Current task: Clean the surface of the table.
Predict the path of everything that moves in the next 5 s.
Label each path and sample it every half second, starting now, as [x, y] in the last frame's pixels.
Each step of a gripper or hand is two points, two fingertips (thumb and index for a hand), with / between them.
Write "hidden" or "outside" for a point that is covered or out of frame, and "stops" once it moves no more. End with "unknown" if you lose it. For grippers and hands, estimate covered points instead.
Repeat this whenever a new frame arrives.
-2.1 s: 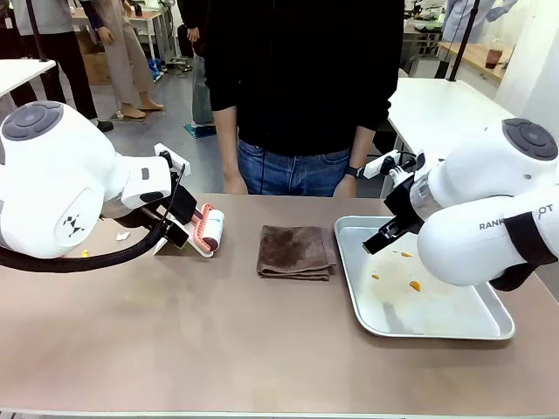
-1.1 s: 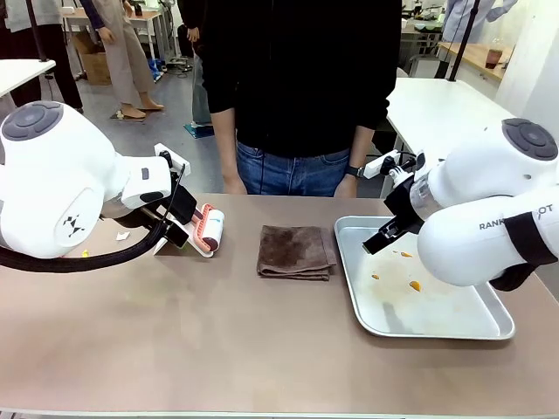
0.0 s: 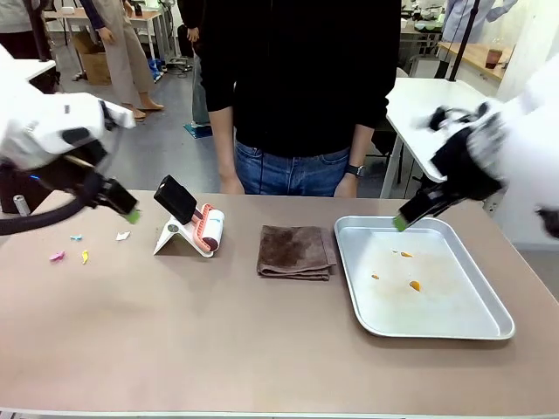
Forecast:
robot's left gripper: [134, 222]/[99, 207] [40, 181]/[29, 192] outside outside outside [5, 178]/[8, 206] [85, 168]/[69, 186] [111, 180]/[85, 188] [156, 169]/[126, 185] [169, 167]/[140, 184] [172, 169]/[143, 186]
robot's right gripper: [431, 213]/[398, 224] [540, 200]/[513, 180] outside outside outside outside [451, 193]/[419, 174] [363, 205]/[328, 204] [341, 241]/[306, 245] [338, 236]/[303, 240] [341, 241]/[305, 245]

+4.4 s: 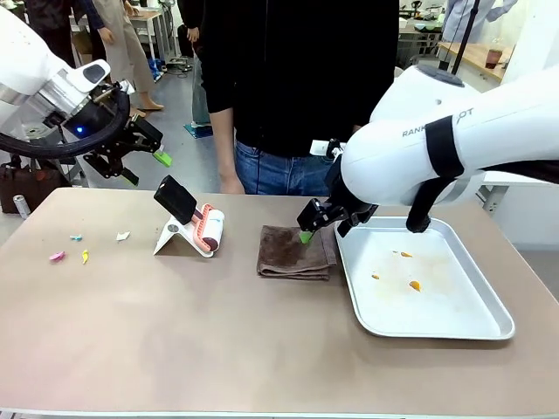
robot's left gripper: [170, 166]/[141, 184] [170, 167]/[141, 185] [179, 177]/[149, 195] [183, 184]/[154, 200] [185, 186]/[157, 203] [185, 187]/[156, 204] [185, 189]/[156, 206] [185, 190]/[156, 207] [181, 200]/[168, 208] [179, 195]/[177, 197] [182, 194]/[175, 198]
robot's right gripper: [338, 236]/[303, 239] [338, 241]/[303, 245] [339, 250]/[301, 252] [326, 245]/[289, 245] [323, 245]/[287, 243] [327, 247]/[290, 247] [329, 250]/[292, 249] [329, 253]/[292, 251] [316, 256]/[304, 255] [308, 253]/[307, 253] [309, 252]/[306, 252]

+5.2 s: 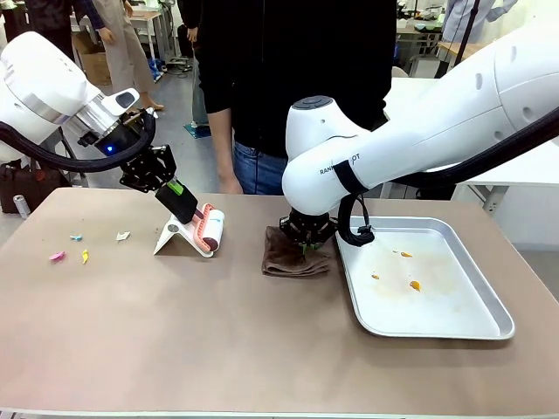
pink lint roller with black handle: [192, 215] [194, 200] [190, 186] [138, 161] [70, 128] [21, 182] [9, 230] [4, 204] [10, 214] stops
brown cloth: [297, 251] [300, 244] [290, 223] [310, 199] [386, 209] [470, 233] [501, 237] stops
hand on the right: outside outside outside [332, 204]/[337, 216] [334, 204]/[339, 216] [336, 204]/[341, 216] [336, 203]/[341, 215] [335, 202]/[340, 214] [333, 201]/[338, 213] [331, 200]/[336, 212] [328, 172]/[327, 180]
robot's left gripper: [182, 194]/[175, 198] [184, 183]/[177, 187] [173, 166]/[169, 172] [114, 158]/[113, 166] [37, 116]/[40, 127] outside outside outside outside stops
robot's right gripper: [309, 252]/[306, 252] [307, 244]/[304, 243] [296, 203]/[293, 201] [284, 160]/[283, 156] [399, 192]/[400, 188] [485, 214]/[487, 210] [520, 222]/[522, 219] stops

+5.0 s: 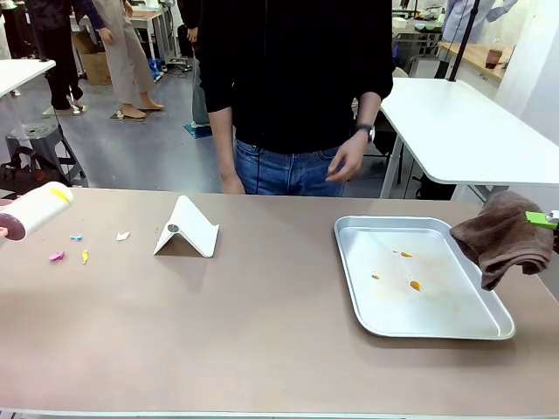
brown cloth: [503, 237] [503, 237] [503, 237] [483, 249] [461, 265] [469, 269] [447, 271] [417, 272] [396, 269] stops
hand on the left: [243, 203]/[236, 215] [245, 202]/[238, 214] [245, 203]/[238, 215] [249, 202]/[242, 214] [252, 201]/[245, 213] [247, 201]/[240, 213] [233, 203]/[226, 215] [223, 205]/[216, 217] [221, 211]/[213, 222] [223, 210]/[215, 221] [226, 207]/[219, 219]
hand on the right: [328, 172]/[327, 180] [359, 172]/[390, 197] [358, 171]/[390, 198] [361, 171]/[390, 198] [361, 172]/[389, 198] [355, 172]/[384, 200] [346, 179]/[373, 200] [340, 198]/[348, 206] [340, 205]/[348, 215] [336, 204]/[344, 215] [332, 201]/[339, 213]
robot's right gripper: [523, 223]/[525, 220] [523, 223]/[525, 220] [523, 223]/[525, 220] [495, 237]/[496, 235] [465, 249]/[463, 248] [474, 253]/[471, 252] [444, 257]/[441, 257] [404, 264]/[401, 263] [382, 261]/[379, 260] [366, 265]/[363, 265] [372, 264]/[370, 264]

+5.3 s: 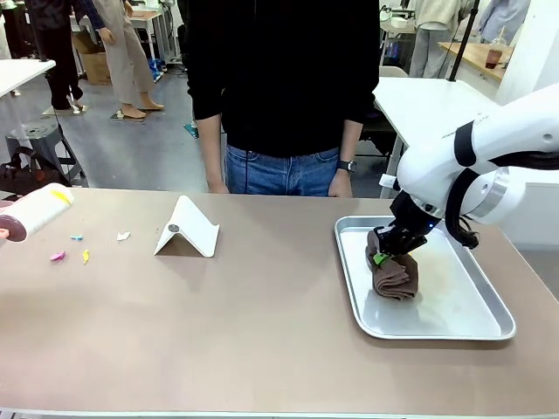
brown cloth: [392, 267] [426, 274] [449, 263] [477, 232] [504, 201] [536, 219] [547, 226] [502, 230] [435, 250] [426, 251] [418, 252]
hand on the left: [228, 205]/[221, 217] [249, 204]/[242, 216] stops
hand on the right: [329, 200]/[336, 211] [341, 201]/[346, 213] stops
robot's right gripper: [381, 262]/[378, 262] [419, 267]/[416, 267] [432, 259]/[429, 258] [452, 216]/[450, 214] [519, 192]/[520, 190] outside outside [506, 222]/[505, 219] [438, 239]/[436, 238] [435, 238]/[432, 237] [418, 248]/[415, 247]

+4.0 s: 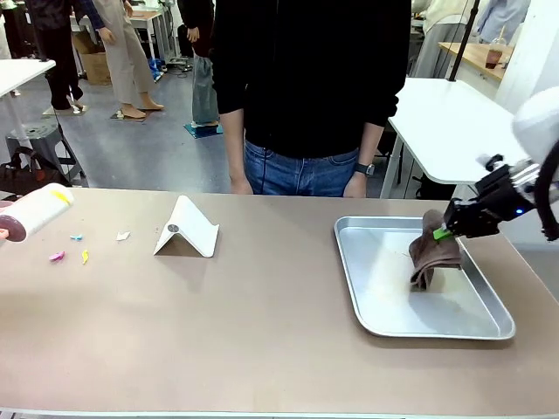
brown cloth: [435, 250] [426, 251] [418, 252] [407, 253] [389, 253] [385, 255] [409, 259] [434, 253] [451, 237] [479, 216] [485, 210]
robot's right gripper: [438, 239]/[436, 238] [435, 238]/[432, 237] [418, 248]/[415, 247] [403, 247]/[401, 246] [378, 246]/[376, 245] [374, 249]/[373, 248] [405, 254]/[403, 253] [435, 262]/[433, 260] [447, 247]/[445, 245] [488, 201]/[488, 198] [514, 198]/[517, 196]

